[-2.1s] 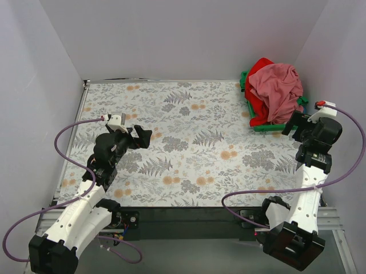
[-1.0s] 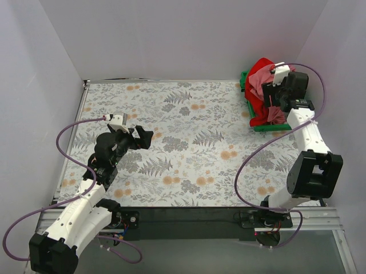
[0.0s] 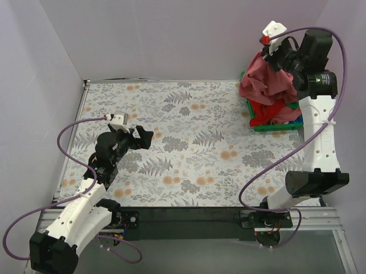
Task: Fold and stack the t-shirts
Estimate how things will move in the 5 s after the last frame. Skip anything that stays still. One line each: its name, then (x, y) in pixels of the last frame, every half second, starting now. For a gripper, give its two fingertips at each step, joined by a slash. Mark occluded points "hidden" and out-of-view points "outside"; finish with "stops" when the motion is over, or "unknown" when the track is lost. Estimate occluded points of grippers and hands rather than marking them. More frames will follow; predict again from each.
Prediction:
dusty pink t-shirt: (268, 82) (221, 83) (188, 105) (193, 133) stops
robot's left gripper: (133, 129)/(153, 131) (132, 128)/(152, 131) (128, 126)/(148, 128) (131, 126)/(150, 129) (147, 134)/(163, 140) (149, 137)/(165, 141) (146, 135)/(163, 138) (149, 134)/(165, 137) (152, 136)/(168, 139) (159, 132)/(173, 135) (172, 130)/(176, 131)
robot's right gripper: (263, 51)/(263, 51) (235, 14)/(235, 14) (202, 45)/(202, 45) (209, 107)/(220, 90) (223, 144)/(231, 130) (227, 157)/(233, 143) stops

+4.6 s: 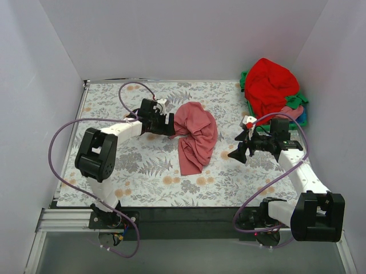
dusty pink t-shirt: (194, 135) (194, 136) (194, 136) (193, 137) (191, 126) (190, 118) (189, 132) (175, 146) (167, 155) stops
robot's left gripper: (162, 131)/(175, 133) (174, 130)/(176, 131) (173, 132)/(174, 132) (173, 132)/(174, 132) (162, 114)/(164, 114) (156, 98)/(158, 99) (159, 110)/(160, 112) (139, 123)/(141, 122) (116, 133)/(132, 122) (125, 138)/(143, 133) (127, 135)/(145, 132)
robot's right gripper: (228, 154)/(235, 139) (223, 156)/(228, 143) (203, 125)/(212, 120) (204, 125)/(204, 125) (214, 80)/(214, 80) (242, 52)/(242, 52) (251, 49)/(251, 49) (179, 64)/(180, 61) (200, 111)/(209, 98) (192, 143)/(197, 135) (196, 147)/(203, 139)

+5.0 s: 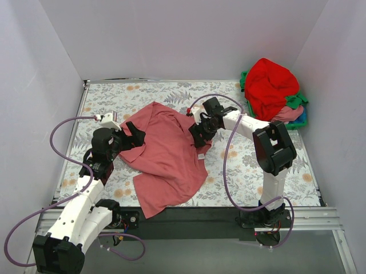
dusty pink t-shirt: (167, 155) (167, 155) (167, 155) (167, 155) (170, 152) (173, 150) stops
robot's left gripper: (127, 135)/(145, 132) (128, 136)/(146, 133) (130, 136)/(147, 133) (130, 136)/(148, 134) (130, 136)/(148, 133) (132, 137)/(149, 134) (143, 130)/(158, 128) (143, 126)/(156, 128) (144, 125)/(151, 126) (146, 128)/(148, 128) (145, 122)/(146, 122)
robot's right gripper: (195, 147)/(202, 139) (197, 145)/(198, 144) (198, 142)/(198, 142) (198, 141)/(198, 141) (213, 89)/(213, 89) (216, 108)/(226, 98) (208, 150)/(212, 140) (207, 157)/(210, 147) (209, 156)/(211, 146) stops

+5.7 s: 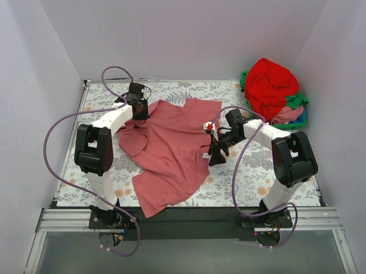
dusty pink t-shirt: (170, 148) (170, 148) (169, 147) (169, 147) (169, 147) (169, 146) (176, 152) (188, 162) stops
robot's left gripper: (143, 118)/(145, 118) (141, 106)/(142, 106) (137, 100)/(139, 100) (119, 98)/(132, 91) (113, 111)/(125, 101) (114, 135)/(128, 125) (115, 135)/(129, 127) (149, 147)/(160, 143) (137, 127)/(147, 124) (136, 124)/(141, 122) (136, 126)/(142, 125)
robot's right gripper: (209, 165)/(208, 154) (209, 167)/(208, 156) (208, 167)/(207, 157) (208, 169)/(206, 158) (190, 193)/(183, 180) (176, 200)/(171, 190) (195, 204)/(195, 204) (215, 199)/(210, 192) (213, 147)/(214, 139) (214, 154)/(215, 147) (213, 154)/(214, 147)

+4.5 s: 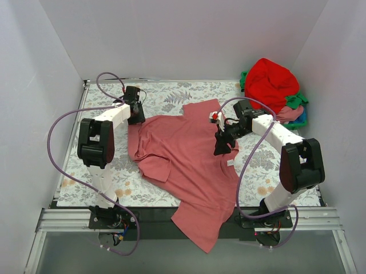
robot's left gripper: (136, 123)/(141, 122) (136, 126)/(142, 125) (136, 126)/(139, 125) (136, 123)/(137, 123) (136, 123)/(138, 123) (136, 124)/(139, 123) (137, 124)/(138, 124) (135, 127)/(137, 126) (131, 122)/(132, 121) (131, 125)/(132, 124) (128, 128)/(130, 127)
robot's right gripper: (214, 154)/(215, 147) (213, 154)/(214, 147) (213, 154)/(214, 147) (213, 155)/(214, 148) (213, 155)/(214, 149) (213, 155)/(214, 149) (213, 156)/(214, 149) (213, 156)/(214, 149) (213, 157)/(214, 150) (214, 157)/(215, 150) (209, 127)/(213, 120)

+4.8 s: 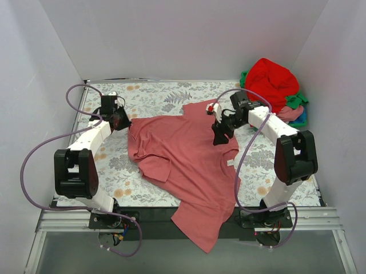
dusty pink t-shirt: (190, 164) (190, 164) (190, 164) (190, 164) (190, 164) (190, 165) (190, 165) (190, 165) (190, 165) (194, 150) (200, 115)
robot's left gripper: (129, 124)/(130, 124) (128, 131)/(130, 130) (128, 129)/(130, 128) (128, 129)/(130, 129) (128, 129)/(130, 129) (128, 129)/(129, 129) (128, 130)/(129, 129) (128, 129)/(129, 129) (128, 129)/(130, 128) (123, 105)/(125, 104) (105, 62)/(106, 61)
robot's right gripper: (213, 143)/(216, 136) (206, 113)/(212, 107) (216, 111)/(223, 107) (215, 106)/(221, 104) (218, 108)/(219, 108) (220, 116)/(224, 114) (221, 110)/(227, 107) (220, 108)/(225, 106) (221, 108)/(221, 108) (219, 76)/(219, 76) (275, 24)/(275, 24)

